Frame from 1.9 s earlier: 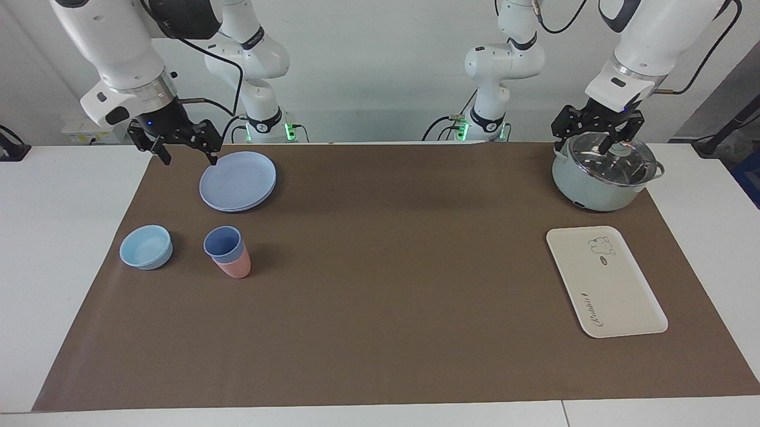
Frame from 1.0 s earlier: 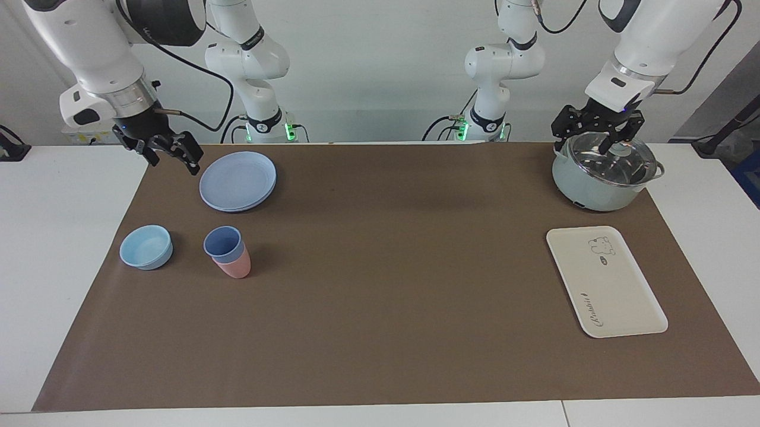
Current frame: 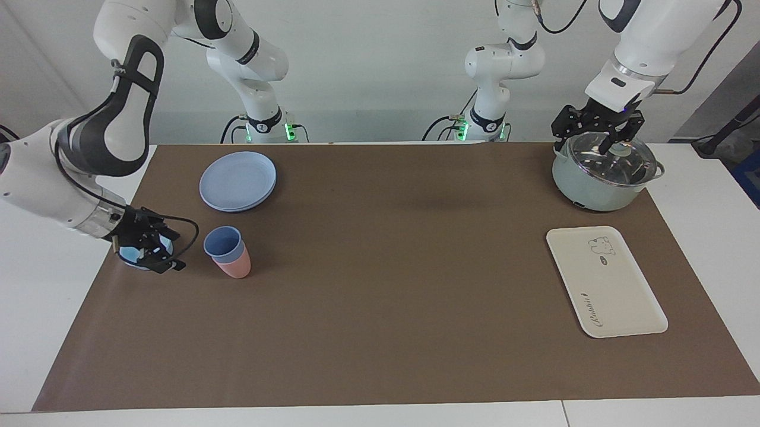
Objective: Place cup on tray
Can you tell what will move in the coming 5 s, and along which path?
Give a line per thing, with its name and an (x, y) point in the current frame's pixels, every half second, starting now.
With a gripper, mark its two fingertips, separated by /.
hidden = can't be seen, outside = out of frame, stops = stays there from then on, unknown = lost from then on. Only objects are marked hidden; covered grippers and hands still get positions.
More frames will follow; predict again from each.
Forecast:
blue cup: (227, 250) (227, 250) (227, 250) (232, 247) (252, 237) (291, 212) (328, 187) (358, 176) (377, 172) (382, 170) (384, 170)
pink cup: (232, 259) (232, 259) (232, 259) (236, 256) (255, 248) (293, 226) (326, 204) (352, 193) (370, 190) (374, 188) (375, 187)
robot's left gripper: (560, 148)/(602, 151) (560, 148)/(602, 151) (560, 148)/(602, 151) (560, 148)/(602, 151) (560, 148)/(602, 151) (560, 148)/(602, 151) (560, 148)/(602, 151) (560, 148)/(602, 151) (558, 146)/(599, 148) (500, 164)/(533, 161) (415, 152)/(439, 151)
robot's right gripper: (177, 240)/(183, 267) (196, 257)/(199, 285) (220, 255)/(222, 283) (235, 248)/(235, 276) (260, 241)/(262, 263) (298, 218)/(302, 242) (331, 192)/(336, 217) (347, 183)/(350, 209) (368, 180)/(369, 205) (373, 176)/(375, 202) (373, 176)/(375, 202)

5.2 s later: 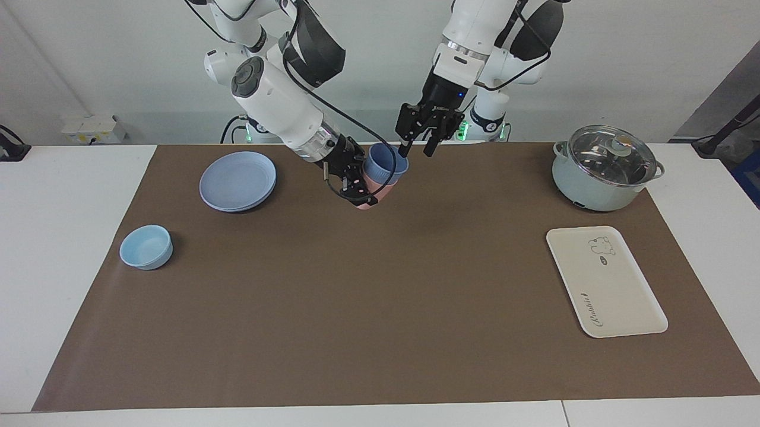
blue cup: (384, 170) (383, 170) (386, 162) (443, 165) (560, 203) (613, 245) (612, 263) stops
pink cup: (375, 187) (375, 187) (373, 187) (355, 192) (311, 205) (259, 216) (246, 241) (243, 254) (237, 259) (234, 274) (226, 279)
robot's left gripper: (403, 156)/(426, 156) (394, 170)/(405, 170) (397, 166)/(399, 166) (447, 137)/(448, 137) (578, 193)/(579, 192) (634, 245)/(635, 245) (628, 260)/(632, 259) (626, 236)/(654, 230) (582, 191)/(623, 191) (539, 183)/(578, 186) (551, 172)/(591, 174)
robot's right gripper: (373, 176)/(375, 202) (373, 176)/(375, 202) (370, 178)/(372, 203) (365, 180)/(366, 206) (323, 196)/(319, 224) (262, 209)/(259, 235) (256, 234)/(250, 259) (255, 247)/(250, 271) (248, 252)/(241, 276) (246, 268)/(235, 292) (236, 271)/(219, 299)

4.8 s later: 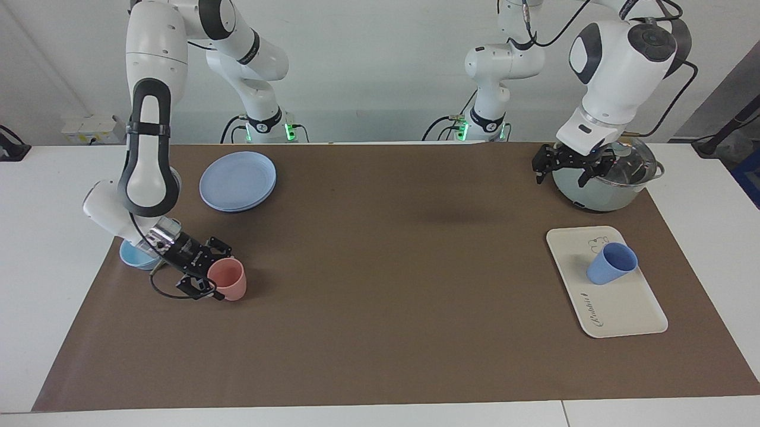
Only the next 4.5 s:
robot's left gripper: (542, 181)/(581, 184) (564, 151)/(606, 152) (567, 150)/(608, 152) stops
robot's right gripper: (240, 271)/(225, 298) (215, 272)/(204, 298) (178, 253)/(191, 270) (185, 229)/(213, 237) (202, 199)/(240, 200) (169, 166)/(214, 170) (167, 160)/(212, 165) (173, 158)/(216, 164) (175, 158)/(218, 164) (179, 159)/(222, 163)

